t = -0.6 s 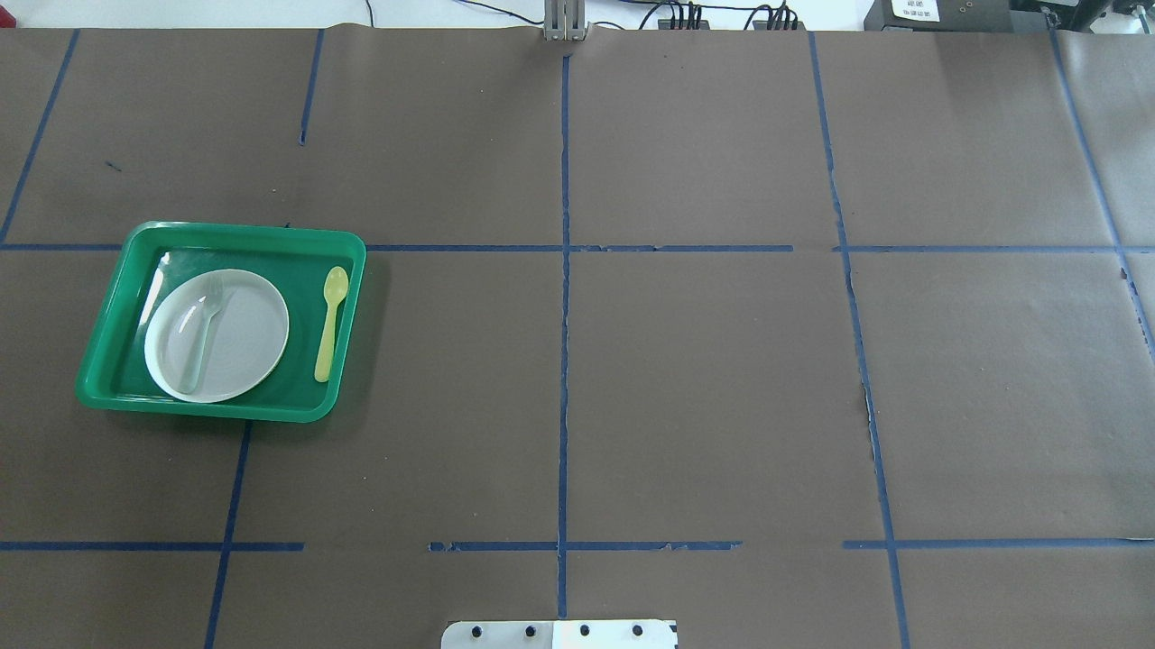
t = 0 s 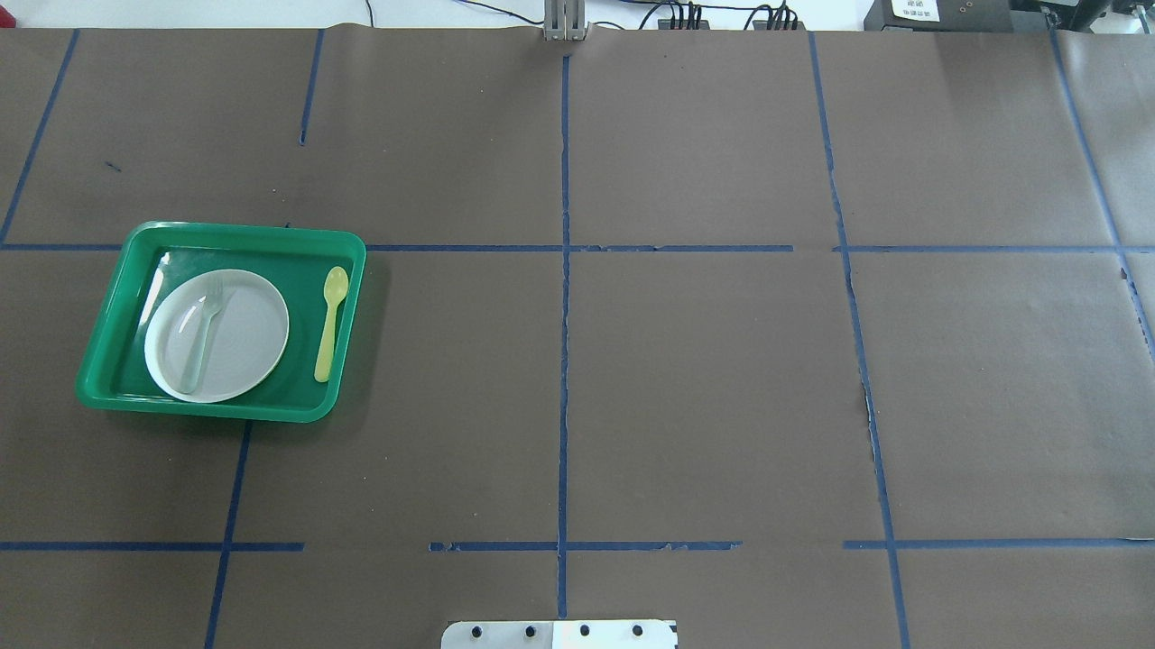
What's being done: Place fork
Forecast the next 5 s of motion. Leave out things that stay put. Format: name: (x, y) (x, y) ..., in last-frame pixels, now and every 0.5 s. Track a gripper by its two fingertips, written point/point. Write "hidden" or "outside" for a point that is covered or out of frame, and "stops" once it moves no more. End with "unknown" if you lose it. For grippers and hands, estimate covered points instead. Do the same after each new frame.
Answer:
pale green plastic fork: (202, 337) (202, 337) (202, 337) (202, 337) (202, 337) (202, 337) (201, 336) (188, 329) (164, 317) (134, 303) (136, 307)
robot's left gripper: outside outside (17, 252)/(92, 258) (119, 306)/(186, 310) (157, 329)/(219, 334) (173, 329)/(227, 332) (181, 329)/(226, 332) (197, 332)/(213, 333) (189, 327)/(199, 327) (131, 299)/(142, 300) (118, 304)/(129, 304)

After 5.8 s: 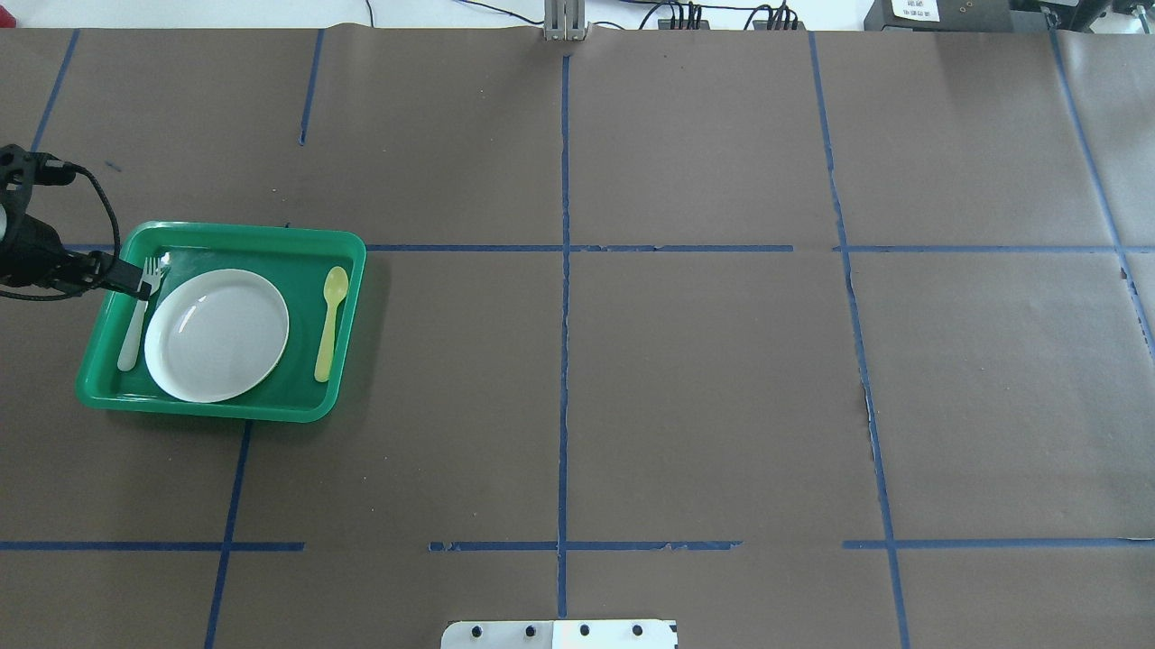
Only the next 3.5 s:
robot's left gripper: (83, 290)/(146, 294) outside/(56, 226) outside outside outside stops

